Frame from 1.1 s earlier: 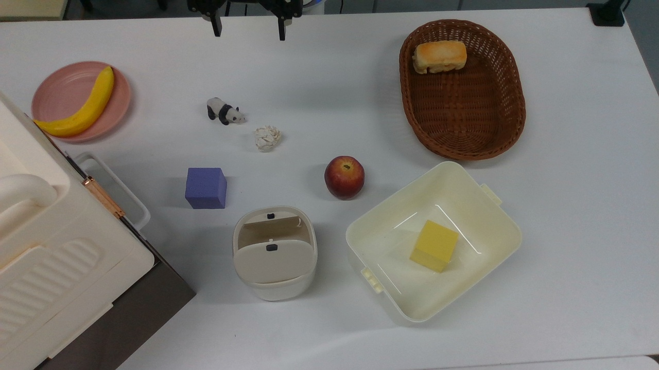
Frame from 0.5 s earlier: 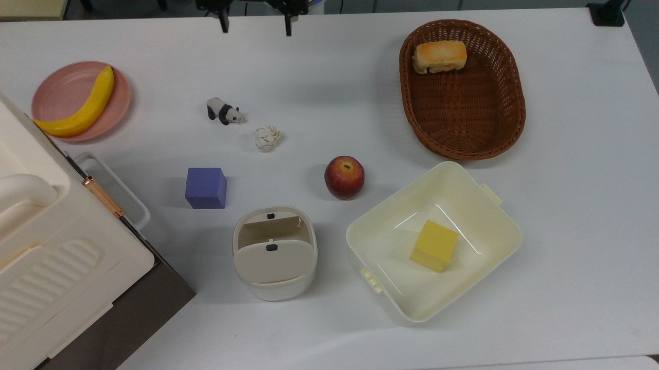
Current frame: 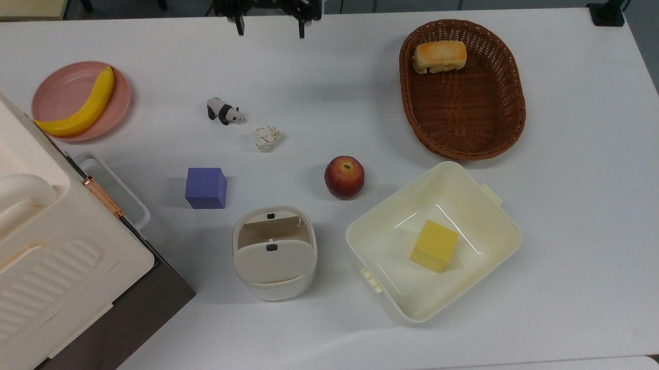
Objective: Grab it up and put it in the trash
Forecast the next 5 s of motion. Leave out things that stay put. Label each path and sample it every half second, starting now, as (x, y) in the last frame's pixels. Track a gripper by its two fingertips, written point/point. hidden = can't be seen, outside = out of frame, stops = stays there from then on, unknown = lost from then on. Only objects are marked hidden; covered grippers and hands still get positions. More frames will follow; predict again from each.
crumpled white paper ball: (268, 138) (268, 138) (268, 138) (268, 138) (268, 138) (268, 138) (264, 143) (255, 152) (247, 169) (243, 203) (246, 216)
gripper: (244, 31)/(299, 33) (248, 80)/(299, 83) (243, 94)/(291, 97) (248, 127)/(292, 129) (247, 132)/(290, 133) (249, 135)/(282, 136) (262, 138)/(268, 139) (253, 152)/(258, 152) (244, 160)/(249, 160) (241, 203)/(246, 205) (244, 215)/(249, 217)

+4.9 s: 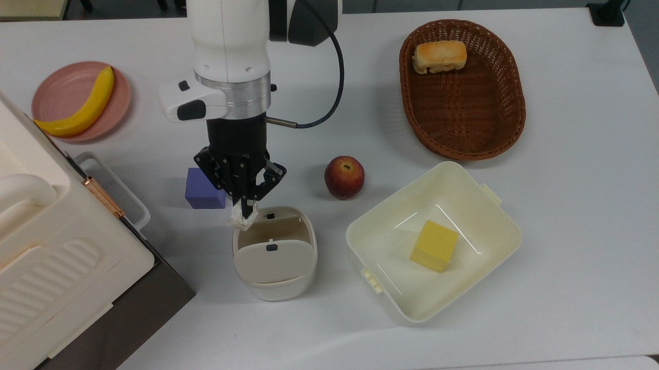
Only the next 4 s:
crumpled white paper ball: (244, 214) (264, 230) (277, 243) stops
gripper: (241, 212)/(246, 213) (261, 229)/(267, 230) (241, 218)/(292, 229) (238, 193)/(291, 206) (232, 148)/(288, 159) (237, 91)/(293, 102) (221, 56)/(279, 65) (223, 44)/(281, 52) (222, 36)/(280, 43)

